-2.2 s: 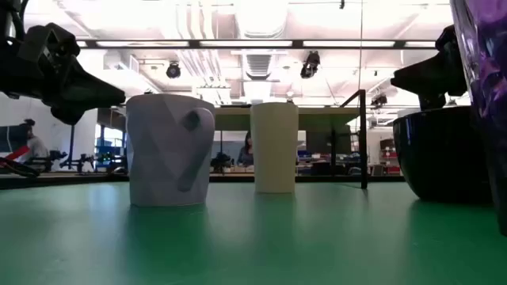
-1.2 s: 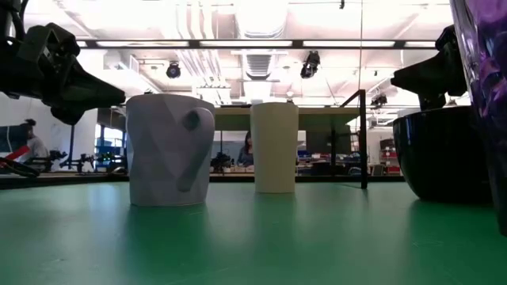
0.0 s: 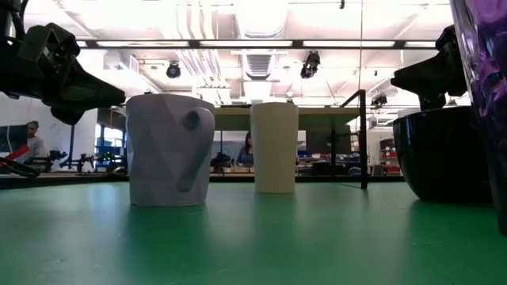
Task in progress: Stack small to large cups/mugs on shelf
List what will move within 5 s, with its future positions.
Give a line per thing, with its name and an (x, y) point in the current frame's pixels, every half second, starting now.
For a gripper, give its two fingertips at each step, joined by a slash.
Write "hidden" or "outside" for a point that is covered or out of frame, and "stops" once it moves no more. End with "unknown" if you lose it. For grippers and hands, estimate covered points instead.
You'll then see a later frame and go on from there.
robot's right gripper: (393, 77)/(390, 82) (393, 77)/(391, 82) (389, 59)/(388, 65) outside outside/(416, 3) outside (418, 42)/(421, 47) (471, 47)/(481, 53) (481, 106)/(500, 110) (476, 131)/(502, 134) (489, 146)/(491, 146)

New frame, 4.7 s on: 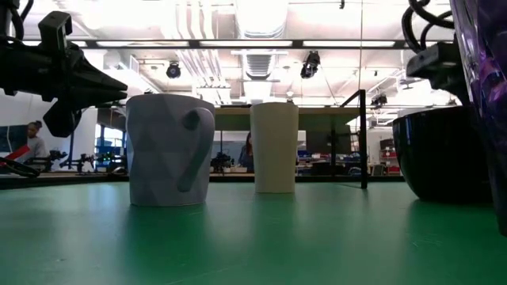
glossy black mug: (452, 154) (439, 145) (388, 121) (336, 97) (314, 82) (318, 88) stops
robot's left gripper: (123, 98)/(123, 93) (123, 98)/(124, 93) (123, 98)/(124, 93) (123, 98)/(124, 93) (123, 98)/(124, 93) (123, 98)/(124, 93) (123, 98)/(124, 93) (125, 93)/(125, 88) (121, 42)/(121, 40) (132, 45)/(142, 36) (150, 46)/(165, 32)
robot's right gripper: (489, 146)/outside (461, 131)/(462, 131) (369, 62)/(370, 63) (328, 86)/(328, 87) (330, 85)/(331, 85) (337, 93)/(340, 94) (330, 83)/(339, 84) (343, 15)/(353, 23) (379, 24)/(390, 30) (427, 32)/(438, 39) (477, 59)/(480, 67)

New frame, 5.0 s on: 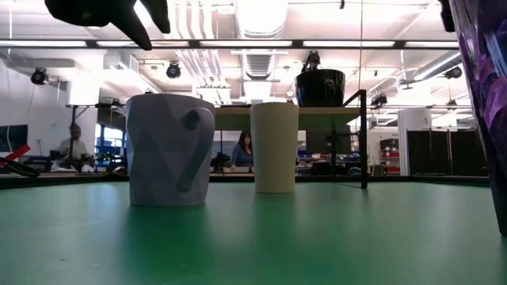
gray faceted mug: (170, 149) (170, 149) (170, 149) (170, 148) (170, 147) (170, 145) (185, 111) (209, 54) (241, 60) (264, 76) (270, 82)
robot's left gripper: (151, 46)/(167, 32) (140, 64)/(155, 54) (139, 102)/(152, 97) (136, 118)/(154, 112) (130, 112)/(155, 105) (133, 125)/(138, 124) (160, 131)/(160, 131) (189, 42)/(189, 42) (224, 59)/(224, 59) (247, 77)/(247, 77) (251, 78)/(251, 78)
robot's right gripper: (470, 60)/(472, 67) (460, 87)/(464, 95) (457, 87)/(466, 101) (456, 87)/(465, 101) (456, 87)/(465, 101) (457, 87)/(465, 101) (455, 88)/(463, 100) (455, 92)/(464, 103) (450, 92)/(459, 103) (436, 86)/(446, 97) (434, 91)/(445, 102)

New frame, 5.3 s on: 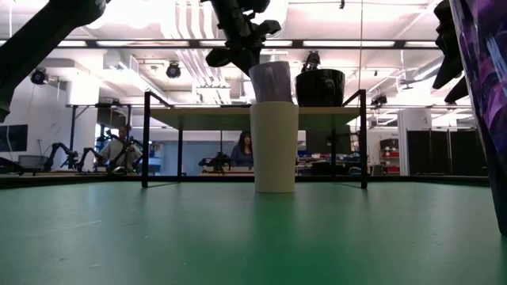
robot's left gripper: (255, 78)/(256, 77) (258, 77)/(261, 76) (249, 75)/(252, 73) (216, 20)/(219, 17) (223, 91)/(229, 88) (245, 94)/(252, 89) (250, 79)/(265, 67) (232, 63)/(252, 49) (244, 93)/(266, 83) (238, 118)/(258, 112) (252, 122)/(256, 121)
robot's right gripper: (434, 90)/(445, 101) (435, 91)/(445, 102) (437, 91)/(447, 102) (442, 92)/(452, 103) (447, 88)/(456, 99) (446, 88)/(456, 99) (447, 88)/(456, 100) (448, 89)/(456, 100) stops

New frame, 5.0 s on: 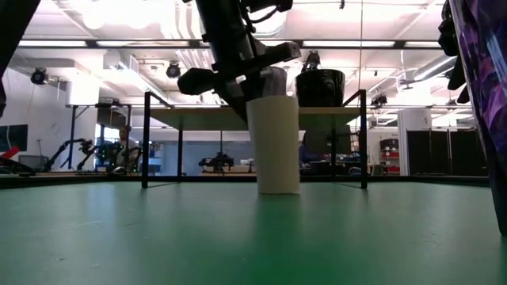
tall cream cup: (275, 143) (245, 70) (217, 54) (211, 69) (218, 79) (224, 78) (223, 79) stops
robot's left gripper: (252, 122)/(256, 121) (225, 60)/(225, 60) (191, 40)/(191, 40) (202, 56)/(202, 56) (203, 69)/(203, 69) (210, 66)/(210, 66) (209, 67)/(211, 66) (212, 66)/(214, 65) (211, 68)/(216, 65) (209, 67)/(218, 63) (207, 56)/(215, 52)

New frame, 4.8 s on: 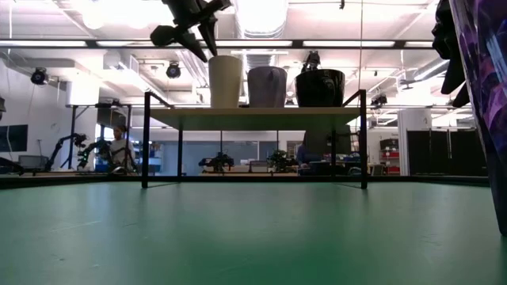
purple faceted tumbler: (493, 103) (493, 103) (493, 103) (493, 103) (493, 103) (490, 104) (480, 110) stops
robot's left gripper: (207, 59)/(215, 54) (209, 34)/(217, 27) outside outside (183, 13)/outside (203, 58)/(215, 31) (211, 59)/(222, 30) outside outside (241, 43)/(254, 18) (182, 64)/(192, 42)
robot's right gripper: (444, 95)/(454, 106) (457, 79)/(465, 93) outside outside outside outside outside outside outside outside outside

